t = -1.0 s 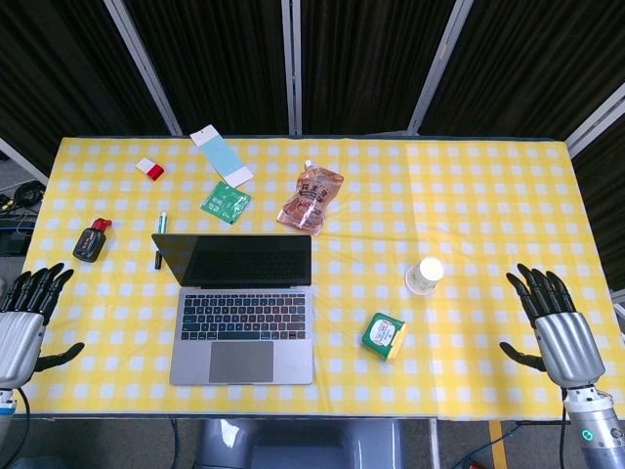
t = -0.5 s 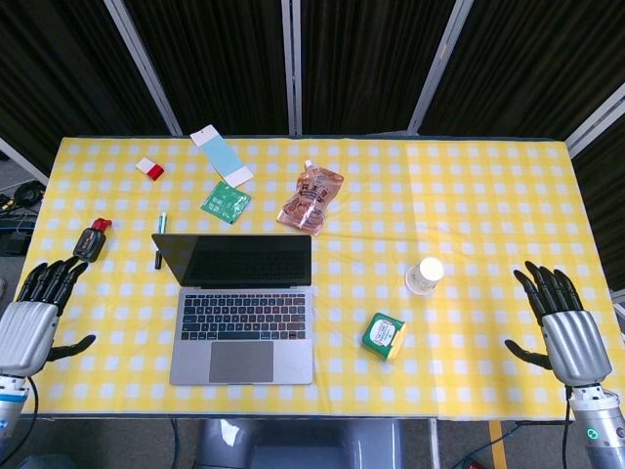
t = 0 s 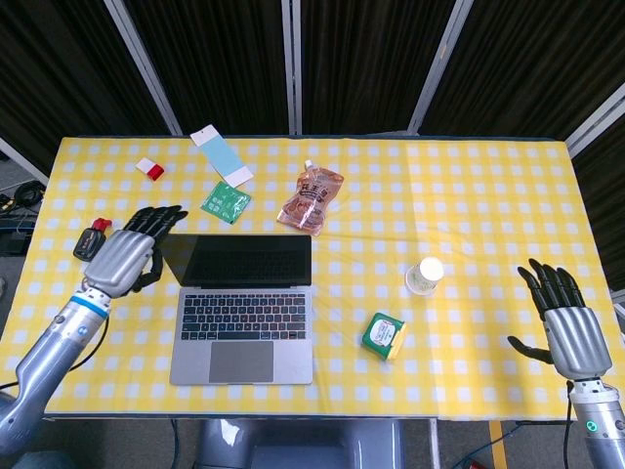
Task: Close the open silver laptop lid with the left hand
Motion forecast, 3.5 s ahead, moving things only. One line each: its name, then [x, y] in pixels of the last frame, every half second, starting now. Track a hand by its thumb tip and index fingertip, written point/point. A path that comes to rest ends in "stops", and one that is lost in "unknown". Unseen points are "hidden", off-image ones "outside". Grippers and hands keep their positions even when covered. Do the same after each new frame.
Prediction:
silver laptop: [241, 309] [241, 309] [241, 319] [242, 334] stops
left robot hand: [157, 252]/[187, 213] [198, 246]/[230, 218] [197, 260]/[223, 252] [197, 299]/[225, 292] [212, 337]/[234, 339] [226, 353]/[245, 362] [229, 357]/[247, 368] [192, 322]/[209, 279]

